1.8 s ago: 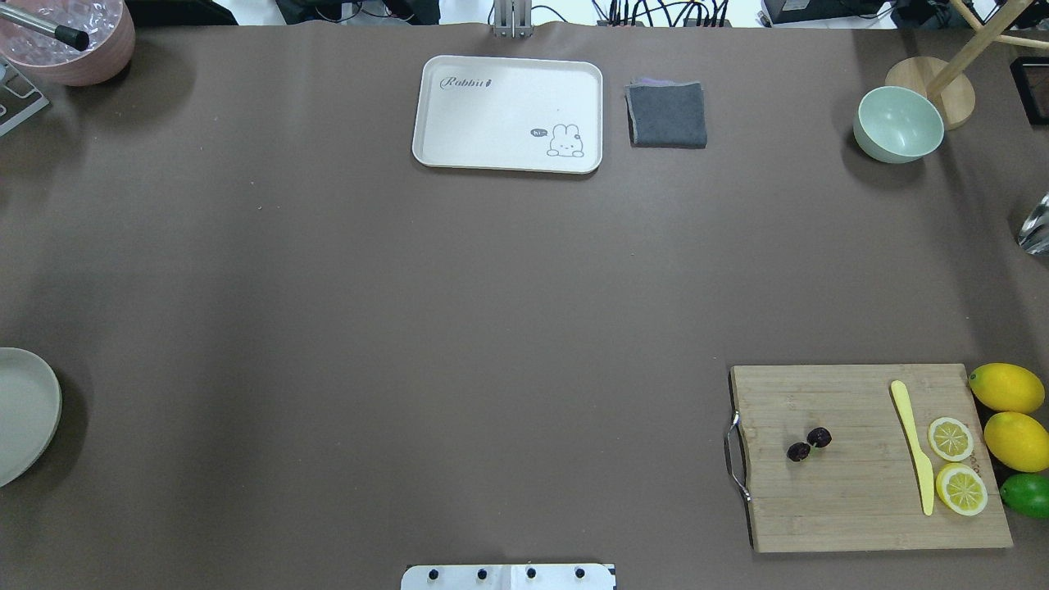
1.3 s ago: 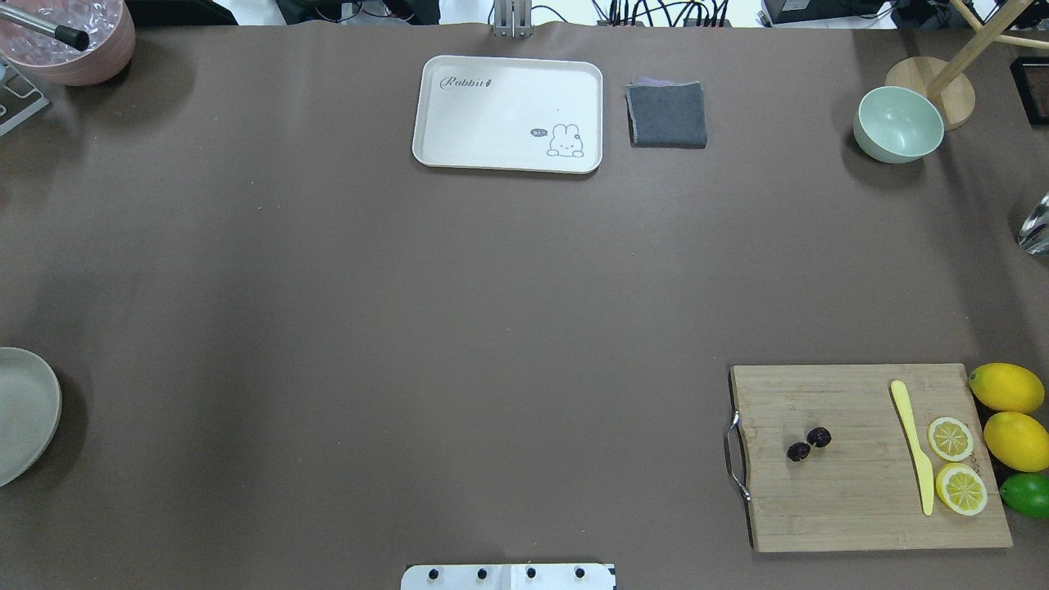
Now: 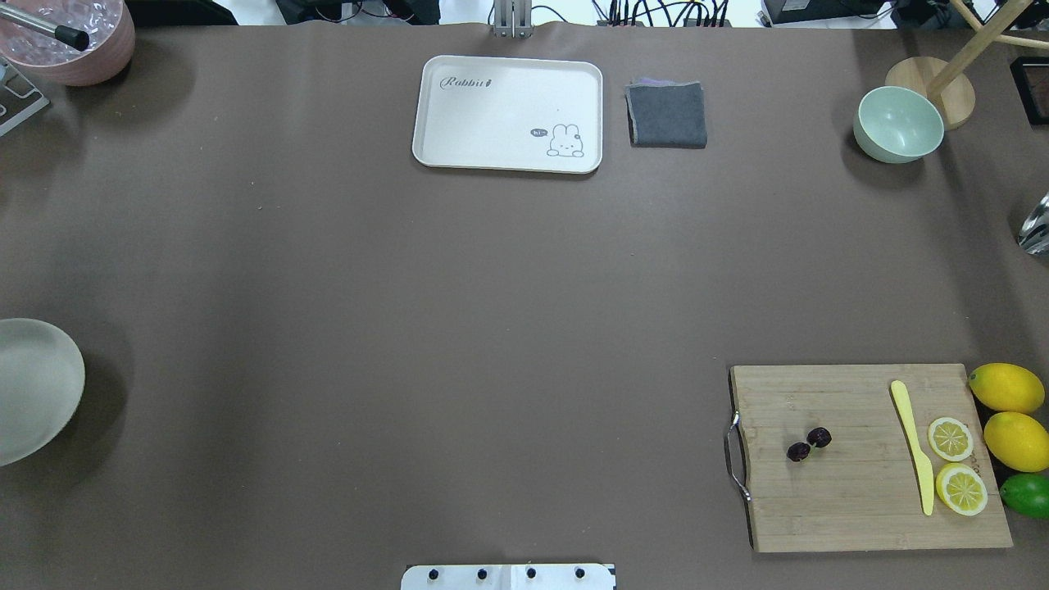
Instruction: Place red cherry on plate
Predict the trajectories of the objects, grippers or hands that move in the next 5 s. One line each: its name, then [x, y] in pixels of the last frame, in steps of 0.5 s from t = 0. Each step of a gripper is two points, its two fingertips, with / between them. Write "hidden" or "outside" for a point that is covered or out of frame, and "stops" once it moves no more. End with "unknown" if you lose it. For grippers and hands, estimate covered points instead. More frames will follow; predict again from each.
round white plate: [8, 393] [39, 321] [211, 216] [369, 229] [450, 283] [490, 314] stops
robot's left gripper: outside [3, 273]/[5, 273] [156, 228]/[158, 226] [325, 252]/[328, 250] [424, 323]/[427, 322] [429, 336]/[432, 334] [418, 333]/[431, 327] [355, 275]/[408, 256] [311, 233]/[365, 220] stops
robot's right gripper: outside outside outside outside outside [1015, 173]/outside [862, 205]/[927, 209] [799, 257]/[862, 262] [767, 324]/[832, 344] [779, 393]/[845, 418] [780, 424]/[842, 450]

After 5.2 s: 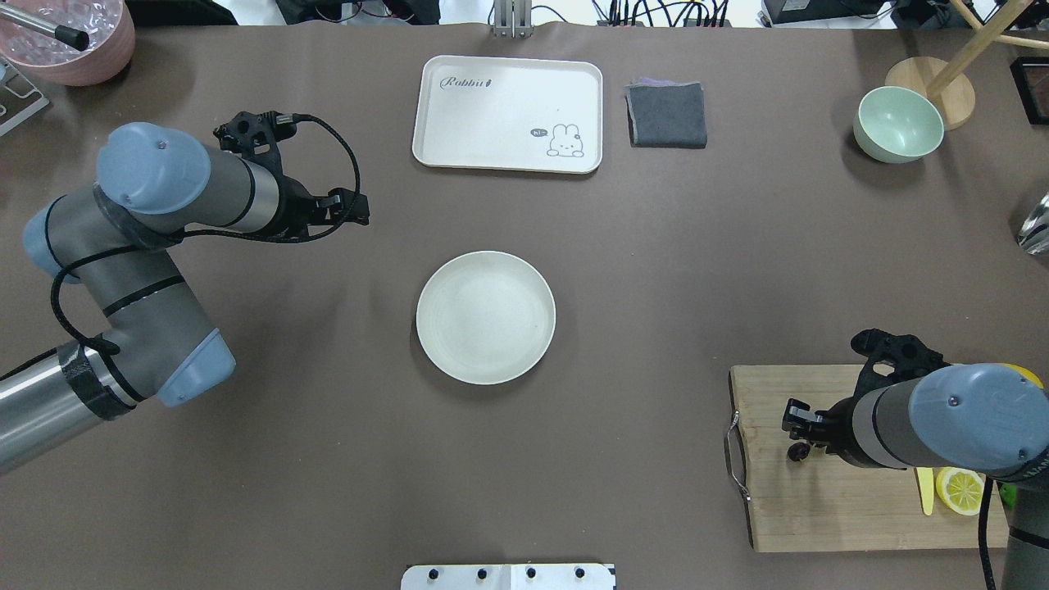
pair of dark red cherries: [808, 444] [808, 444] [803, 434] [754, 387] [668, 321] [600, 281] [547, 280] hidden hidden hidden [482, 318]
robot's left gripper: [308, 230]/[363, 218] [309, 229]/[363, 218] [308, 228]/[363, 216] [295, 213]/[351, 203] [241, 176]/[299, 181] [200, 181]/[258, 186] [192, 180]/[251, 185] [190, 182]/[248, 188] [192, 182]/[250, 187] [193, 182]/[250, 188] [112, 182]/[171, 193]
robot's right gripper: [788, 429]/[829, 447] [795, 441]/[812, 448] [800, 442]/[802, 443] [779, 386]/[781, 386] [661, 312]/[663, 312] [581, 271]/[583, 272] [530, 294]/[532, 294] [498, 321]/[500, 322] [481, 313]/[483, 313] [464, 305]/[499, 315] [524, 281]/[592, 294]

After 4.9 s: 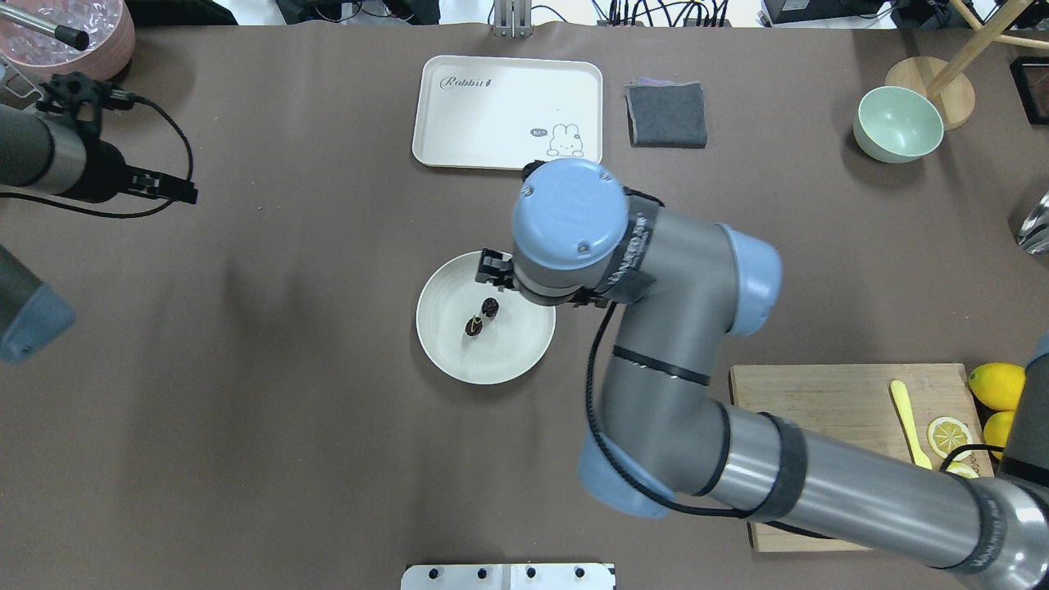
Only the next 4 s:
robot's left gripper: [134, 184]/[192, 195] outside outside outside outside outside outside stops
robot's right gripper: [505, 285]/[571, 299] [702, 241]/[775, 244] [942, 220]/[1015, 209] outside outside outside stops

